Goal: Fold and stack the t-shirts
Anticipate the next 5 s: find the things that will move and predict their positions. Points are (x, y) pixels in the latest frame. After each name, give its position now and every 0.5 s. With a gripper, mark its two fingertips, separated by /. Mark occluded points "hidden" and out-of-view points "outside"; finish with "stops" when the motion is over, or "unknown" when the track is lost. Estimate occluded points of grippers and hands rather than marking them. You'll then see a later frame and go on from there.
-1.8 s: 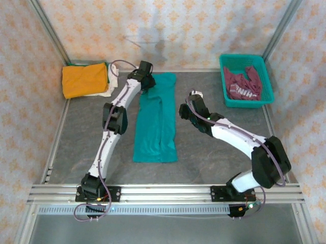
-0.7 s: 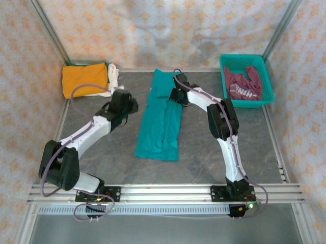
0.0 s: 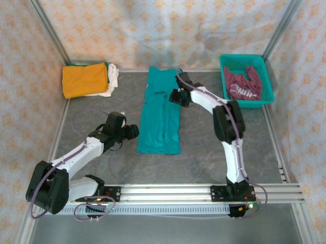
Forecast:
teal t-shirt: (160, 112) (161, 112) (161, 112) (161, 112) (161, 112) (160, 113) (160, 114) (159, 115) (158, 116) (158, 111) (158, 104)
robot's left gripper: (130, 133)/(137, 130) (138, 149)/(145, 148) (139, 149)/(142, 149) (141, 150)/(141, 150) (139, 150)/(139, 150) (139, 151)/(139, 151) (139, 151)/(139, 151) (138, 148)/(138, 148) (138, 161)/(138, 161) (138, 141)/(138, 141) (136, 111)/(136, 111)
robot's right gripper: (172, 100)/(177, 102) (175, 119)/(180, 122) (171, 117)/(176, 119) (176, 137)/(182, 139) (174, 143)/(179, 146) (175, 147)/(180, 149) (170, 151)/(174, 153) (175, 150)/(175, 150) (180, 155)/(180, 155) (178, 133)/(178, 133) (176, 111)/(176, 111)

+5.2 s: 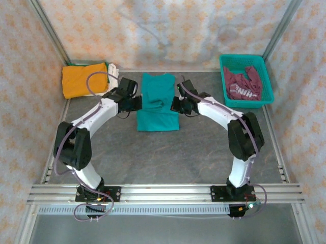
robot's left gripper: (138, 105)/(138, 105) (138, 95)/(141, 95) (133, 102)/(141, 101) (142, 121)/(147, 120) (135, 127)/(142, 125) (135, 130)/(142, 128) (137, 130)/(142, 129) (141, 130)/(142, 130) (139, 130)/(139, 130) stops
robot's right gripper: (174, 108)/(174, 108) (173, 98)/(175, 98) (175, 106)/(178, 107) (168, 120)/(169, 120) (172, 124)/(174, 124) (174, 121)/(177, 123) (174, 121)/(177, 123) (176, 122)/(179, 123) (180, 123)/(185, 126) (176, 129)/(181, 132) (175, 131)/(179, 133)

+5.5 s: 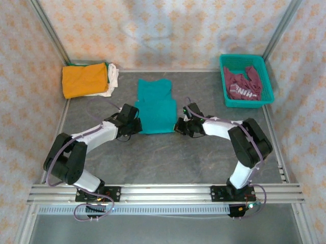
teal t-shirt: (156, 107) (156, 124) (155, 116) (154, 109) (153, 105) (153, 103) (153, 104) (154, 111) (154, 116) (153, 118) (153, 119)
robot's left gripper: (137, 128)/(137, 128) (137, 144)/(137, 144) (131, 123)/(131, 123) (130, 104)/(130, 104) (130, 88)/(135, 86) (132, 92)/(140, 90) (141, 107)/(148, 105) (140, 111)/(147, 109) (135, 124)/(142, 122) (126, 113)/(135, 108) (131, 124)/(140, 121)
robot's right gripper: (175, 130)/(175, 130) (177, 144)/(177, 144) (176, 116)/(176, 116) (174, 100)/(174, 100) (172, 86)/(174, 86) (172, 94)/(173, 95) (160, 102)/(161, 102) (164, 108)/(164, 108) (170, 123)/(170, 123) (175, 110)/(179, 113) (173, 120)/(178, 122)

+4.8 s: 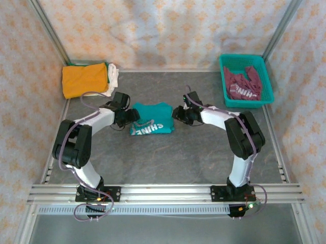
teal t-shirt: (152, 119) (154, 118) (154, 117) (148, 108) (136, 95) (117, 77) (104, 68) (96, 68) (97, 71) stops
robot's left gripper: (127, 122)/(137, 117) (134, 125)/(140, 122) (142, 120)/(142, 120) (130, 107)/(130, 107) (123, 86)/(123, 86) (106, 68)/(106, 68) (98, 61)/(98, 61) (78, 64)/(79, 64) (60, 73)/(74, 70) (90, 90)/(108, 85) (88, 116)/(106, 112)
robot's right gripper: (174, 116)/(179, 118) (173, 119)/(178, 121) (173, 119)/(177, 121) (173, 111)/(179, 112) (163, 100)/(170, 102) (152, 99)/(163, 101) (149, 97)/(159, 100) (150, 99)/(160, 102) (154, 99)/(165, 101) (201, 90)/(219, 94) (222, 111)/(240, 117)

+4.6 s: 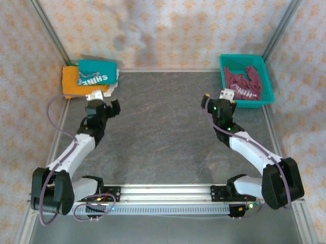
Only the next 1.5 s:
robot's left gripper: (95, 104)/(113, 100) (90, 117)/(107, 113) (98, 115)/(115, 113) (98, 113)/(115, 112)
robot's right gripper: (209, 96)/(228, 100) (223, 112)/(241, 118) (222, 118)/(239, 122) (221, 109)/(238, 114)

